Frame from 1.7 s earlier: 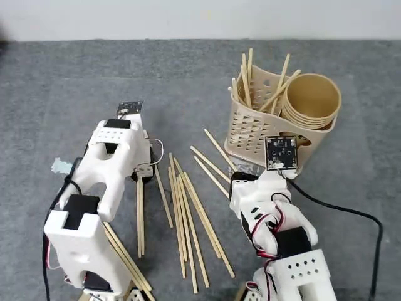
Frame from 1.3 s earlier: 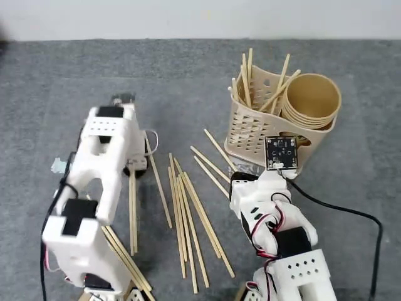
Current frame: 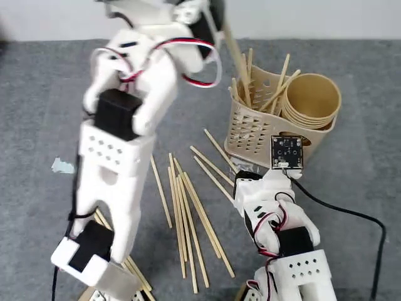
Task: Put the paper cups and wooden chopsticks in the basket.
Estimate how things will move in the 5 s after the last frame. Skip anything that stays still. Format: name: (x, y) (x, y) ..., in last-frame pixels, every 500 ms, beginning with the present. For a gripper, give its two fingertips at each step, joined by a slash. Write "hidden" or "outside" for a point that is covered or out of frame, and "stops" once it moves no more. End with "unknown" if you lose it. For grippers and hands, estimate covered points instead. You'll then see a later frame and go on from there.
wooden chopstick: (227, 31) (239, 51) (243, 97) (244, 110) stops
wooden chopstick: (230, 31) (241, 50) (250, 92) (256, 100) stops
wooden chopstick: (119, 243) (119, 243) (119, 243) (119, 243) (119, 243) (119, 243) (119, 243) (119, 243) (108, 244) (109, 237) (127, 194)
wooden chopstick: (108, 245) (108, 245) (108, 245) (108, 245) (108, 245) (108, 245) (108, 245) (110, 245) hidden (76, 260) (76, 260)
left gripper: (213, 5)/(221, 2) (233, 30)/(243, 31) (227, 48)/(256, 52) (171, 73)/(210, 76) (99, 138)/(134, 135) (75, 203)/(109, 198) (89, 225)/(126, 219) (95, 227)/(116, 222) (95, 222)/(107, 219) (102, 206)/(109, 205) (118, 162)/(125, 160)

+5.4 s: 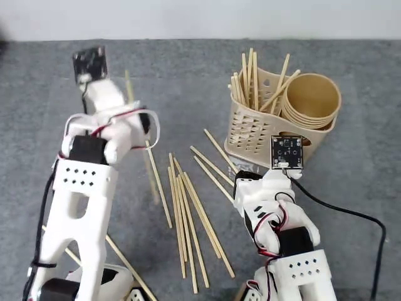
wooden chopstick: (142, 137) (200, 89) (247, 58) (250, 98) (252, 103) stops
wooden chopstick: (197, 208) (197, 208) (197, 208) (197, 208) (197, 208) (197, 208) (197, 208) (198, 207) (201, 205) (200, 198) (196, 173)
wooden chopstick: (209, 224) (209, 224) (209, 224) (209, 224) (209, 224) (209, 224) (209, 224) (211, 223) (213, 222) (213, 215) (210, 192)
left gripper: (132, 108)/(139, 105) (194, 64)/(201, 64) (243, 34)/(253, 37) (241, 59)/(262, 65) (161, 89)/(185, 88) (113, 133)/(136, 128) (96, 171)/(117, 163) (92, 185)/(112, 176) (94, 188)/(113, 180) stops
right gripper: (242, 175)/(262, 177) (242, 175)/(262, 177) (242, 175)/(262, 177) (242, 175)/(262, 177) (237, 178)/(258, 179) (223, 188)/(243, 183) (200, 196)/(219, 188) (192, 197)/(208, 191) (194, 196)/(205, 191) (192, 189)/(201, 185) (186, 159)/(195, 155)

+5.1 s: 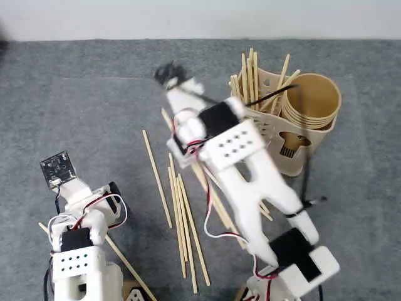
wooden chopstick: (195, 168) (227, 82) (271, 31) (276, 36) (278, 49) (271, 68) (255, 93) (252, 98) stops
wooden chopstick: (210, 187) (233, 100) (269, 44) (277, 47) (277, 61) (272, 77) (261, 95) (259, 99) stops
left gripper: (95, 190)/(113, 182) (95, 190)/(113, 182) (95, 190)/(113, 182) (95, 190)/(113, 182) (95, 190)/(113, 182) (95, 191)/(113, 183) (95, 193)/(113, 186) (61, 210)/(81, 198) (55, 230)/(76, 219) (53, 246)/(75, 235) (54, 246)/(69, 238)
right gripper: (185, 154)/(194, 149) (217, 59)/(228, 56) (271, 5)/(282, 5) (280, 1)/(291, 2) (285, 6)/(297, 8) (269, 44)/(286, 44) (243, 96)/(268, 93) (232, 154)/(256, 148) (232, 162)/(256, 157) stops

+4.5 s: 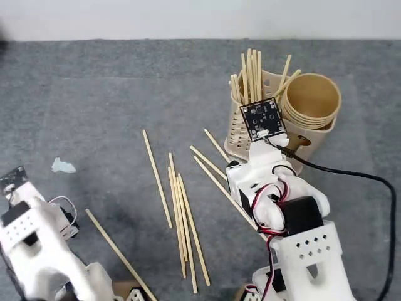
wooden chopstick: hidden (74, 253) (70, 251) (72, 199) (95, 131) (144, 65) (221, 30) (241, 77) (244, 108) stops
left gripper: (53, 246)/(75, 235) (54, 246)/(69, 238) (56, 240)/(63, 236) (60, 182)/(67, 179) (74, 101)/(82, 97) (119, 36)/(127, 32) (192, 1)/(199, 0) (233, 43)/(242, 44) (184, 52)/(222, 51) (105, 79)/(143, 73) (81, 118)/(119, 108)
right gripper: (232, 164)/(256, 159) (232, 164)/(256, 159) (232, 164)/(256, 159) (233, 169)/(256, 164) (240, 179)/(263, 173) (265, 193)/(287, 189) (300, 191)/(322, 194) (301, 191)/(323, 194) (293, 186)/(317, 188) (254, 189)/(275, 184) (218, 197)/(236, 185)

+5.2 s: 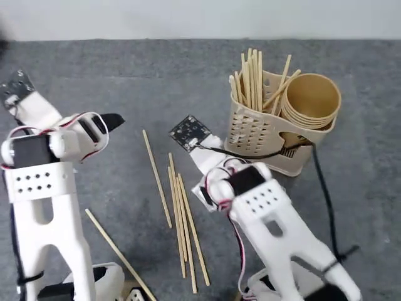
wooden chopstick: hidden hidden hidden (224, 187) (231, 119) (276, 34) (274, 66) (267, 94) (266, 99) stops
wooden chopstick: (177, 223) (177, 223) (177, 223) (177, 223) (177, 223) (177, 223) (177, 223) (177, 223) (177, 223) (177, 223) (164, 223)
wooden chopstick: (187, 235) (187, 235) (187, 235) (187, 235) (187, 235) (187, 235) (187, 235) (187, 235) (187, 235) (187, 235) (176, 236)
wooden chopstick: (194, 230) (194, 230) (194, 230) (194, 230) (194, 230) (194, 230) (194, 230) (194, 230) (194, 230) (194, 230) (181, 230)
left gripper: (86, 132)/(125, 120) (90, 138)/(128, 127) (91, 142)/(129, 131) (91, 145)/(130, 135) (91, 145)/(130, 135) (91, 145)/(130, 135) (94, 150)/(132, 140) (126, 162)/(167, 155) (137, 191)/(182, 182) (148, 201)/(192, 194) (157, 193)/(181, 190)
right gripper: (209, 199)/(227, 187) (217, 198)/(232, 187) (217, 198)/(227, 190) (218, 184)/(224, 179) (224, 113)/(232, 110) (273, 17)/(283, 16) (270, 54)/(284, 52) (254, 122)/(272, 119) (239, 176)/(255, 171) (235, 184)/(252, 180) (239, 182)/(255, 178)

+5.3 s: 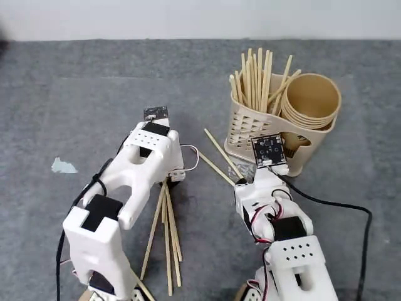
wooden chopstick: (164, 174) (158, 158) (147, 98) (154, 59) (191, 55) (227, 50) (244, 59) (248, 77) (252, 95) (254, 102) (254, 102)
wooden chopstick: (170, 207) (172, 196) (176, 176) (179, 165) (179, 167) stops
wooden chopstick: (155, 223) (152, 223) (148, 223) stops
left gripper: (162, 187)/(171, 186) (156, 172)/(165, 171) (148, 116)/(156, 114) (157, 79)/(166, 77) (193, 71)/(202, 70) (228, 64)/(239, 64) (234, 65)/(247, 66) (220, 72)/(237, 73) (206, 78)/(227, 80) (144, 102)/(166, 100) (105, 132)/(127, 128)
right gripper: (241, 181)/(258, 177) (241, 181)/(258, 177) (241, 181)/(258, 178) (241, 183)/(258, 179) (241, 184)/(258, 181) (241, 186)/(258, 183) (241, 187)/(258, 184) (241, 187)/(258, 184) (241, 187)/(258, 184) (237, 194)/(254, 188) (221, 191)/(237, 182)

